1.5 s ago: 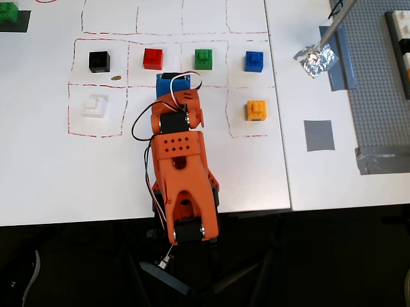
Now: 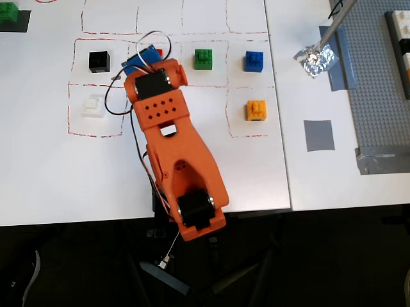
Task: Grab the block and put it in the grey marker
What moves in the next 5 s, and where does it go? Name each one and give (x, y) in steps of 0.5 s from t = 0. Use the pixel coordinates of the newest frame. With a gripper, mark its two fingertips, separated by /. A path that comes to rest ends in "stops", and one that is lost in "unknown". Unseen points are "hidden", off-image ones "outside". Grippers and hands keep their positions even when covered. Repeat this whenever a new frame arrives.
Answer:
gripper: (143, 73)/(143, 73) (104, 43)/(104, 43) (92, 52)/(93, 40) (103, 67)/(103, 43) (107, 73)/(108, 50) (109, 74)/(110, 58) (107, 72)/(111, 57) (155, 66)/(171, 55) (250, 101)/(269, 97) (303, 123)/(321, 121) (319, 139)/(336, 136)

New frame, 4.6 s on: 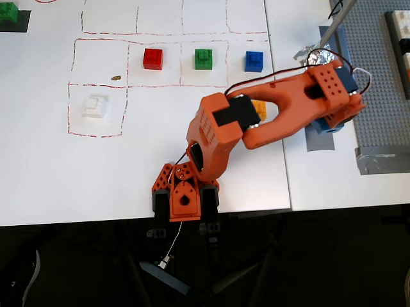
gripper: (309, 125)/(326, 122) (322, 140)/(339, 136) (316, 144)/(333, 141) (316, 144)/(349, 137) (305, 136)/(318, 132) (252, 92)/(252, 92) (206, 47)/(206, 47) (170, 66)/(170, 66) (171, 77)/(171, 77) stops

